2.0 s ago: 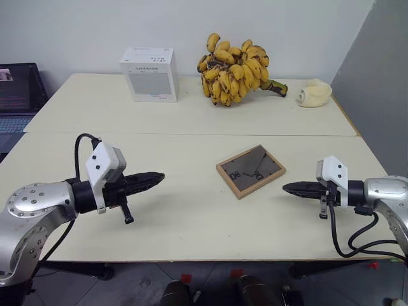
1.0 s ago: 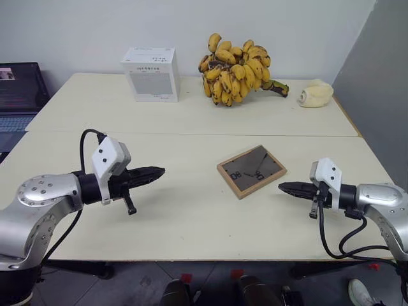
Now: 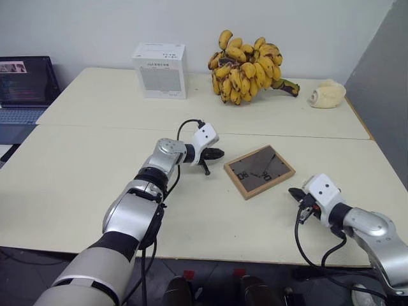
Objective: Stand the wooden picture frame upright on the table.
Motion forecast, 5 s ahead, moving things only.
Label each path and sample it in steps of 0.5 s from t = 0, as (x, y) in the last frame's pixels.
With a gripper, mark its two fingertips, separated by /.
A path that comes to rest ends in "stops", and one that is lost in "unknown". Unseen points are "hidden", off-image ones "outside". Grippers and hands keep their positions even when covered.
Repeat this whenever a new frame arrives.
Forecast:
wooden picture frame: (259, 171) (259, 171) (257, 172) (257, 173) (256, 174) (256, 174) (254, 174) (239, 172) (230, 170) (232, 167) (232, 160)
left gripper: (224, 154)/(224, 152) (228, 160)/(227, 158) (229, 170)/(228, 168) (219, 173)/(218, 174) (209, 177)/(207, 179) (217, 181)/(213, 183) (228, 180)/(223, 184) (231, 178)/(226, 182) (230, 176)/(227, 179) (228, 174)/(226, 176) (226, 169)/(224, 170)
right gripper: (288, 191)/(290, 189) (285, 180)/(287, 178) (282, 171)/(284, 169) (281, 173)/(283, 171) (279, 174)/(281, 172) (277, 176)/(279, 174) (274, 176)/(276, 174) (259, 174)/(261, 172) (251, 173)/(253, 171) (252, 174)/(254, 172) (258, 171)/(263, 167)

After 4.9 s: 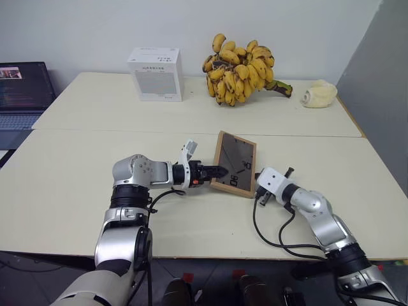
wooden picture frame: (234, 164) (224, 143) (233, 137) (237, 134) (237, 126) (237, 120) (235, 122) (227, 137) (222, 143) stops
left gripper: (228, 171)/(226, 173) (217, 157)/(215, 159) (223, 155)/(220, 157) (224, 153)/(222, 155) (225, 144)/(223, 146) (226, 138)/(224, 140) (224, 140)/(222, 142) (215, 154)/(213, 155) (212, 159)/(210, 161) stops
right gripper: (254, 175)/(257, 173) (273, 154)/(285, 143) (242, 118)/(254, 111) (232, 110)/(239, 107) (234, 113)/(237, 112) (238, 116)/(243, 113) (247, 130)/(261, 119) (271, 148)/(279, 129) (252, 141)/(258, 122) (245, 140)/(247, 122) (244, 124)/(245, 119)

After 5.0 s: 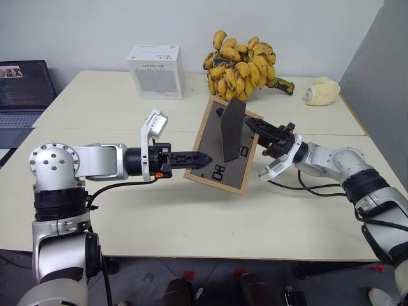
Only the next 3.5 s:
wooden picture frame: (224, 145) (223, 146) (220, 150) (210, 153) (200, 156) (196, 161) stops
left gripper: (212, 159)/(210, 161) (213, 158)/(210, 161) (171, 128)/(165, 125) (160, 152)/(152, 144) (149, 176)/(139, 163) (148, 185)/(136, 170) (153, 182)/(142, 167) (158, 182)/(147, 166)
right gripper: (244, 124)/(245, 119) (244, 125)/(245, 121) (241, 128)/(242, 124) (223, 152)/(226, 147) (205, 176)/(210, 169) (207, 194)/(213, 183) (229, 204)/(234, 189) (244, 205)/(248, 187)

